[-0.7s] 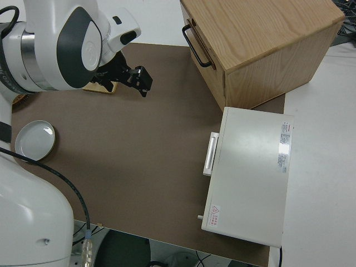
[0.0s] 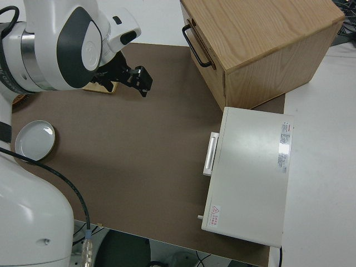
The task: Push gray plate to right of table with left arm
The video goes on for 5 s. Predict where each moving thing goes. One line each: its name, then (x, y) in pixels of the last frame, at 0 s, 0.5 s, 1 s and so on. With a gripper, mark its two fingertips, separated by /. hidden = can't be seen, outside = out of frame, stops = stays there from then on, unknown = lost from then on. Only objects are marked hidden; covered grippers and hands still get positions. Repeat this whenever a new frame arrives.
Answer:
gray plate: (35, 141) (35, 141) (35, 141) (35, 141) (35, 141) (35, 141) (36, 141) (37, 140) (38, 140) (49, 144) (64, 149)
left gripper: outside outside outside outside outside (19, 140)/(11, 144) (20, 140)/(13, 144) (21, 140)/(16, 143) (22, 140)/(19, 142) (33, 143)/(31, 145) (47, 148)/(45, 150)

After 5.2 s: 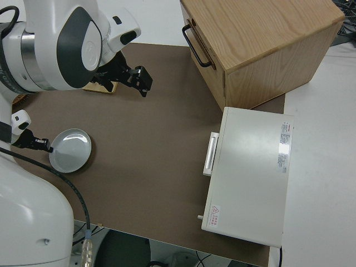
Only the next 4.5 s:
gray plate: (70, 151) (92, 154) (104, 156) (111, 157) (113, 157) stops
left gripper: (53, 150)/(51, 152) (73, 154)/(71, 156) (85, 156)/(83, 159) (92, 157)/(90, 159) (94, 154)/(87, 157) (94, 151)/(81, 155) (95, 147)/(76, 152) outside outside outside

